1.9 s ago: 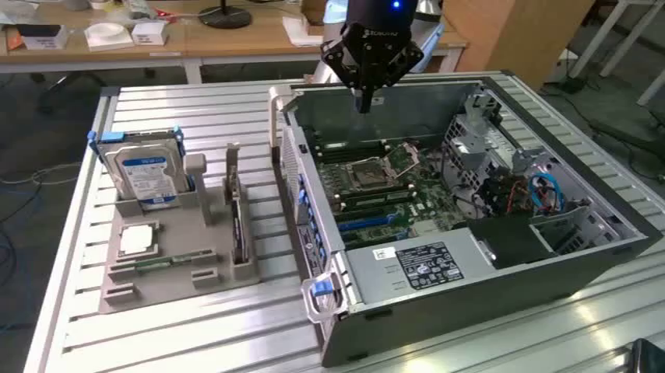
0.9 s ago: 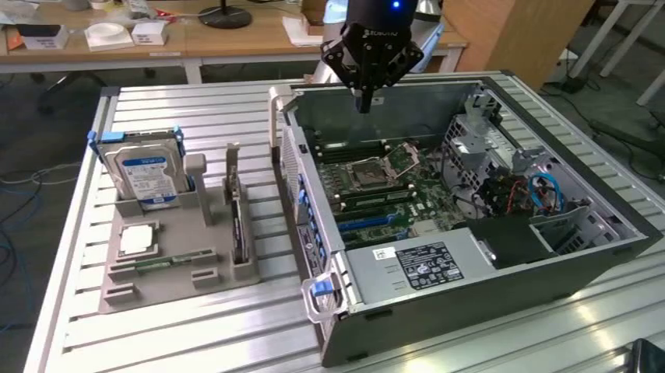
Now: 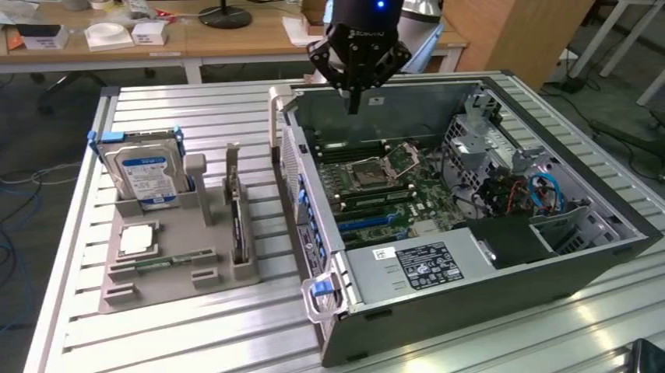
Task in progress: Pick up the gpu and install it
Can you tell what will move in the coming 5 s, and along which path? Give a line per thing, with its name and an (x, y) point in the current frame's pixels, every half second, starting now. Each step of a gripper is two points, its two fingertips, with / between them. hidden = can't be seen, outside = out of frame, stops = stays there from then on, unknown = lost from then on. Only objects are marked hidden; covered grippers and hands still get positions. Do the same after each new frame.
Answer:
gripper: (351, 112)/(351, 112) (340, 113)/(340, 113) (328, 114)/(328, 114) (316, 115)/(316, 115) (305, 117)/(305, 117) (295, 118)/(294, 118) (284, 119)/(284, 119) (271, 121)/(270, 121) (256, 123)/(256, 123) (243, 124)/(243, 124) (231, 126)/(231, 126)

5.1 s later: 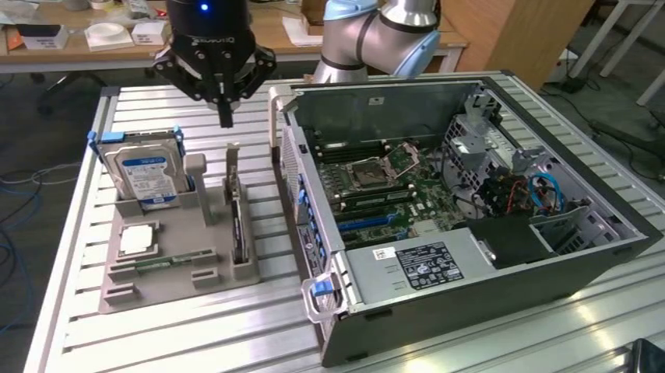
gripper: (228, 126)/(228, 126) (216, 128)/(216, 128) (208, 129)/(208, 129) (208, 129)/(208, 129) (208, 129)/(208, 129) (208, 130)/(207, 130) (216, 130)/(200, 131) (225, 130)/(190, 132) (231, 130)/(185, 133) (230, 135)/(184, 140) (231, 141)/(186, 146)

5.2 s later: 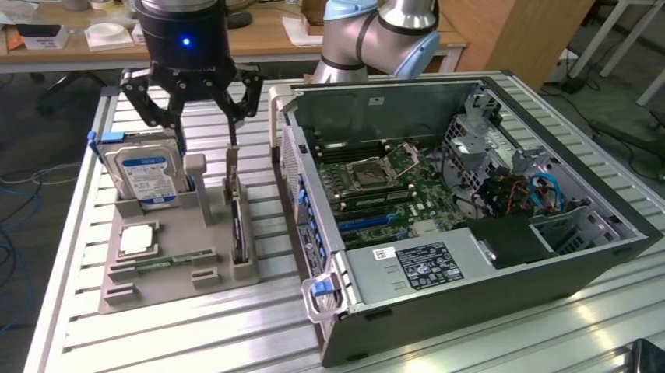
gripper: (231, 144)/(186, 149) (233, 152)/(188, 157) (234, 157)/(189, 163) (235, 165)/(190, 171) (236, 172)/(192, 179) (236, 178)/(193, 184) (240, 181)/(198, 188) (244, 184)/(202, 191) (245, 190)/(203, 197) (246, 198)/(204, 205) (247, 203)/(206, 210)

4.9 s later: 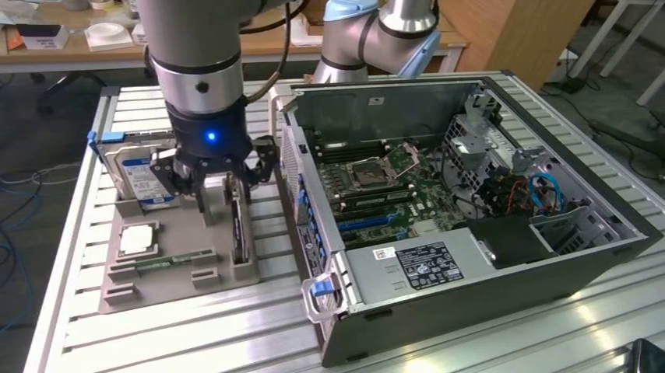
gripper: (246, 203)/(205, 210) (250, 207)/(209, 214) (254, 210)/(214, 217) (258, 212)/(219, 219) (258, 212)/(219, 219) (257, 209)/(219, 216) (257, 211)/(220, 217) (258, 214)/(220, 219) (258, 217)/(220, 222) stops

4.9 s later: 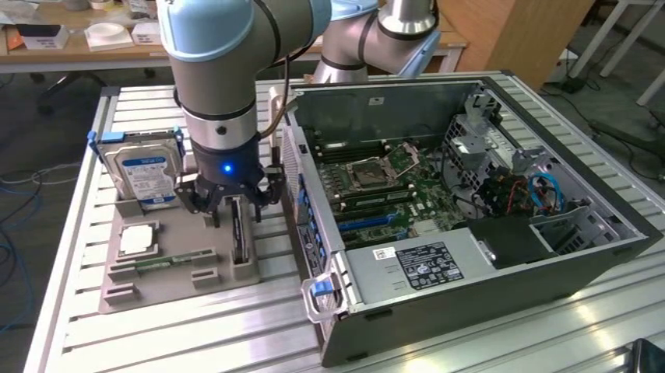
graphics card: (237, 216) (237, 216) (237, 216) (238, 216) (239, 216) (239, 216) (238, 210) (236, 205) (235, 200) (233, 195) (232, 184)
gripper: (257, 220)/(220, 225) (257, 220)/(220, 225) (253, 222)/(225, 225) (247, 223)/(231, 225) (245, 223)/(234, 225) (245, 223)/(234, 225) (245, 223)/(234, 225) (244, 216)/(232, 217) (242, 206)/(230, 207) (241, 198)/(229, 199) (240, 187)/(227, 189)

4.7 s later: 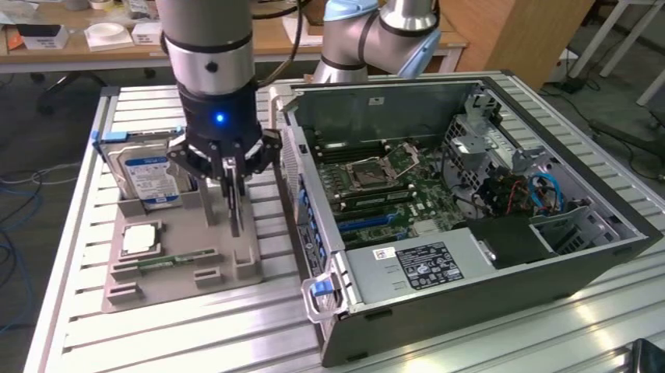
graphics card: (233, 191) (231, 180) (230, 167) (229, 154) (227, 138) (225, 122) (223, 110) (222, 101) (229, 99) (242, 98) (265, 98)
gripper: (241, 194)/(228, 195) (239, 183)/(227, 184) (238, 171)/(225, 172) (237, 158)/(223, 159) (235, 144)/(221, 145) (233, 129)/(219, 130) (231, 113)/(216, 114) (230, 105)/(214, 105) (230, 105)/(214, 105) (248, 104)/(232, 104) (269, 102)/(253, 103)

